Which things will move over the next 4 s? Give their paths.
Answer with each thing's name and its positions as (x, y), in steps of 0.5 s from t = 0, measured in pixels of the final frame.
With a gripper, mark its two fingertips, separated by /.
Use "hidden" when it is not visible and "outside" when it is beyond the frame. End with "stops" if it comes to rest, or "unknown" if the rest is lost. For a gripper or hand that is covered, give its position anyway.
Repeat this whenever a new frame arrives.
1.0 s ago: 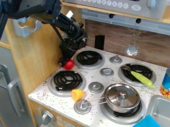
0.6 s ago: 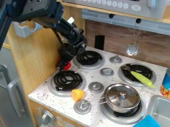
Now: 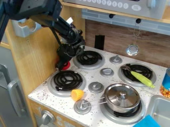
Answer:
red toy fruit: (64, 65) (63, 60) (72, 60) (92, 59) (101, 64) (107, 71) (113, 78) (111, 80) (110, 80)
black robot gripper: (59, 70)/(58, 64) (58, 66)/(58, 60) (66, 66)/(66, 60) (83, 64)/(84, 58) (92, 68)/(94, 62) (99, 73)/(100, 67) (106, 79)/(107, 72) (108, 74)/(119, 68) (87, 50)/(106, 46)

